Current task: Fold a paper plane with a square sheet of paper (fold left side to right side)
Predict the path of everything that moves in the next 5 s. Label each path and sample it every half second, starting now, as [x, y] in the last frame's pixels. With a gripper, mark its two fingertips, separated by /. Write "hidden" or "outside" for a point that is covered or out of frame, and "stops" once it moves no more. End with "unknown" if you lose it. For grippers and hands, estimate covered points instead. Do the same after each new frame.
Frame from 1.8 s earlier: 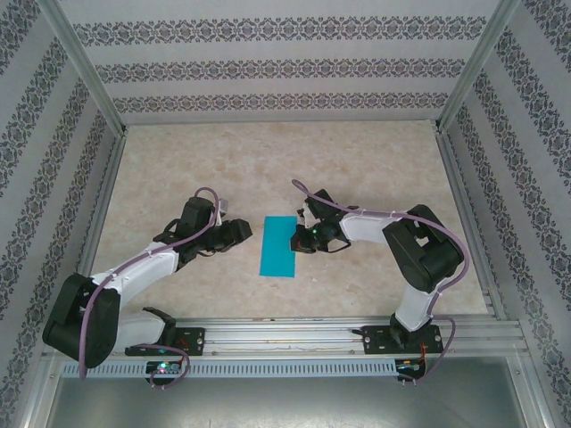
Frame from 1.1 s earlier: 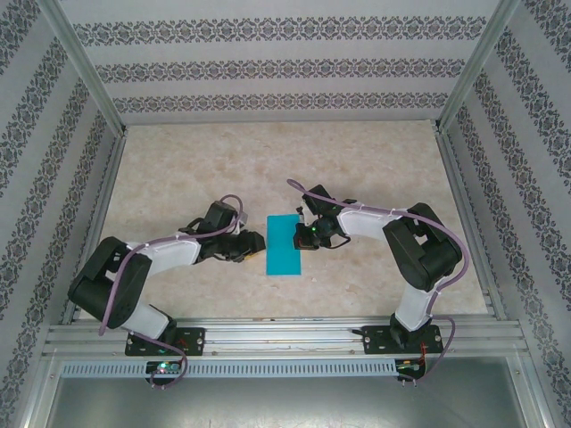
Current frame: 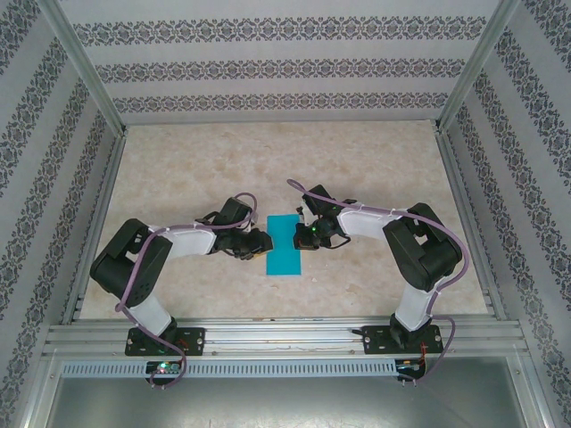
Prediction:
robot's left gripper: [266, 252]/[272, 249] [266, 252]/[272, 250] [269, 252]/[275, 249] [271, 249]/[278, 245] [275, 246]/[275, 246] [272, 245]/[272, 245] [271, 245]/[271, 245] [271, 245]/[271, 245] [271, 245]/[272, 245] [271, 245]/[272, 244] [252, 233]/[260, 227]
robot's right gripper: [297, 247]/[297, 247] [297, 247]/[297, 247] [297, 247]/[297, 247] [297, 247]/[297, 247] [297, 247]/[297, 247] [299, 230]/[312, 229] [292, 264]/[308, 247] [285, 282]/[298, 259] [271, 270]/[282, 251] [275, 259]/[276, 258] [279, 256]/[280, 255]

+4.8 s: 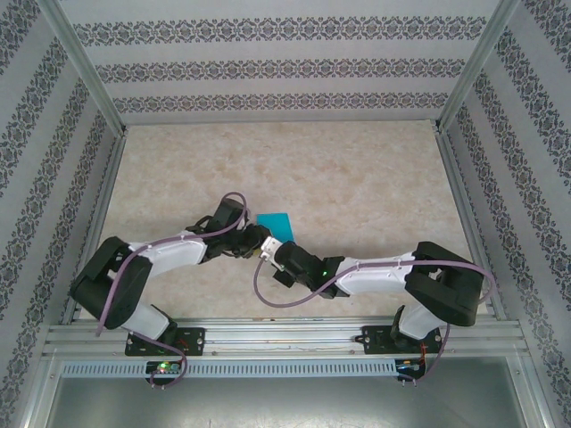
robot's left gripper: [264, 246]/[272, 241] [253, 222]/[258, 219] [274, 224]/[277, 223] [276, 237]/[277, 237] stops
robot's right gripper: [277, 258]/[277, 258] [281, 254]/[281, 254] [278, 260]/[278, 260] [280, 262]/[280, 262] [283, 259]/[284, 259] stops

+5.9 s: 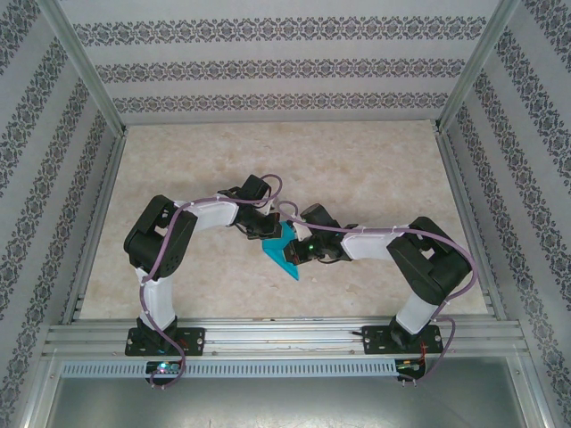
robot's left gripper: [279, 238]/[280, 238] [279, 238]/[280, 238] [279, 238]/[280, 238] [279, 238]/[280, 238] [279, 238]/[280, 238] [279, 238]/[280, 238] [279, 238]/[280, 238] [279, 238]/[280, 238] [279, 238]/[280, 238] [279, 237]/[280, 237] [269, 217]/[271, 217]

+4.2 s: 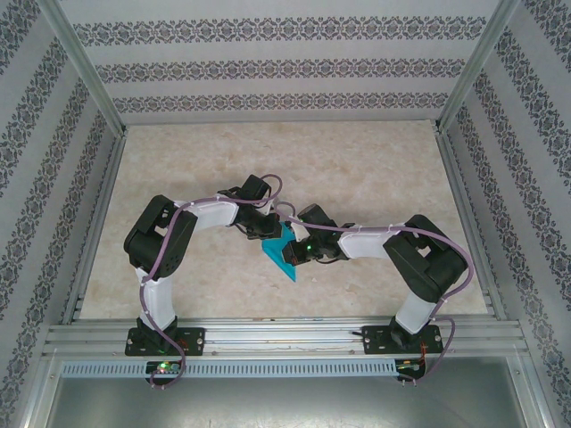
robot's left gripper: [279, 238]/[280, 238] [278, 233]/[281, 232] [265, 229]/[265, 229] [278, 251]/[278, 250] stops
robot's right gripper: [284, 258]/[284, 257] [284, 258]/[284, 258] [284, 258]/[284, 258] [283, 258]/[284, 258] [284, 257]/[284, 257] [284, 258]/[284, 257] [286, 247]/[295, 246] [293, 258]/[294, 258] [287, 269]/[288, 269] stops

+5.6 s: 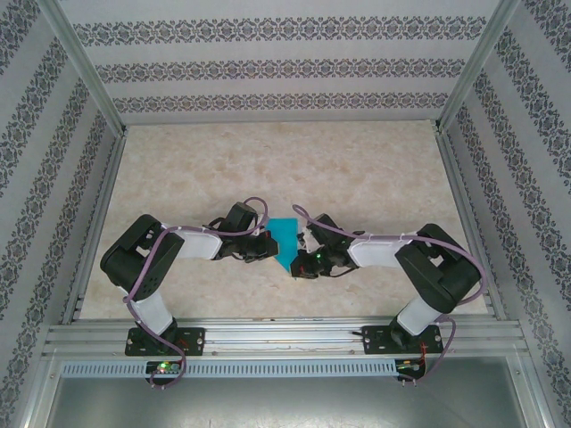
robot's left gripper: [278, 253]/[278, 253] [278, 253]/[278, 253] [278, 253]/[278, 253] [276, 251]/[277, 250] [280, 260]/[280, 259] [286, 262]/[287, 262] [286, 260]/[286, 260] [284, 256]/[284, 256] [271, 242]/[272, 242] [260, 229]/[261, 229] [278, 249]/[278, 249]

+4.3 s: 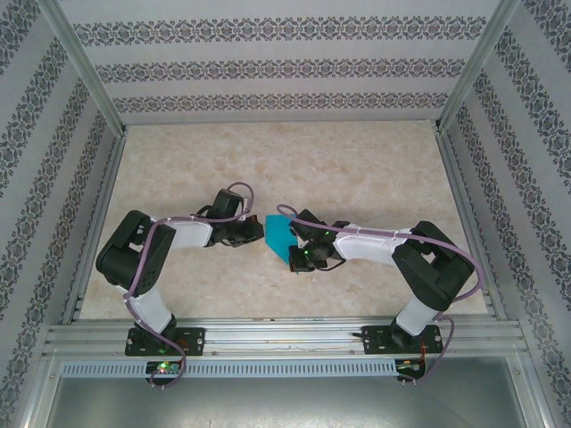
robot's left gripper: [263, 235]/[264, 235] [275, 243]/[276, 243] [279, 248]/[279, 248] stops
robot's right gripper: [295, 268]/[295, 268] [294, 268]/[295, 268] [294, 268]/[295, 268] [290, 265]/[290, 265] [283, 257]/[283, 257] [284, 256]/[284, 256] [289, 263]/[289, 263] [292, 266]/[293, 266] [282, 259]/[283, 259] [288, 266]/[289, 266] [303, 275]/[304, 275]

